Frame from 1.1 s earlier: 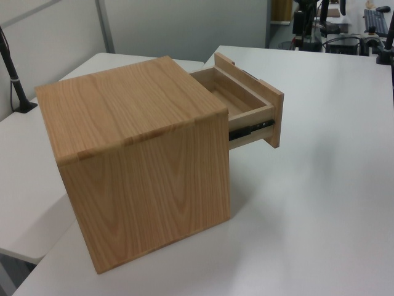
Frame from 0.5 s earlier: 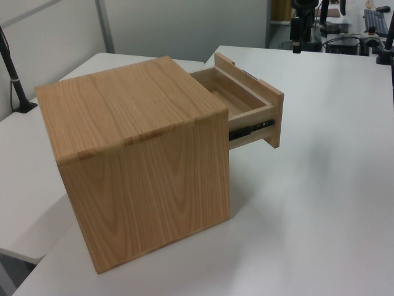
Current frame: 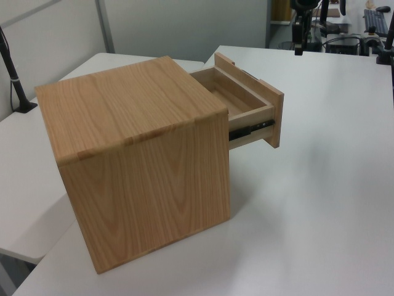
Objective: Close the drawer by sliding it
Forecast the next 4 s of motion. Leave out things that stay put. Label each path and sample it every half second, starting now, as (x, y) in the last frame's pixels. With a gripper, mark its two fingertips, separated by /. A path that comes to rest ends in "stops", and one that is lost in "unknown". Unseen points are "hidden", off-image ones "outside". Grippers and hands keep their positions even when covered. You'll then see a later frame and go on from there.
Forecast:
wooden drawer: (235, 101) (235, 101) (235, 101) (228, 103) (212, 107) hidden hidden hidden hidden
gripper: (303, 48)/(299, 55) (299, 68)/(299, 68) (289, 79)/(289, 79) (259, 99)/(259, 99) (228, 111)/(228, 111) (209, 124)/(209, 125) (207, 122)/(207, 123) (270, 69)/(270, 69) (295, 47)/(291, 53)

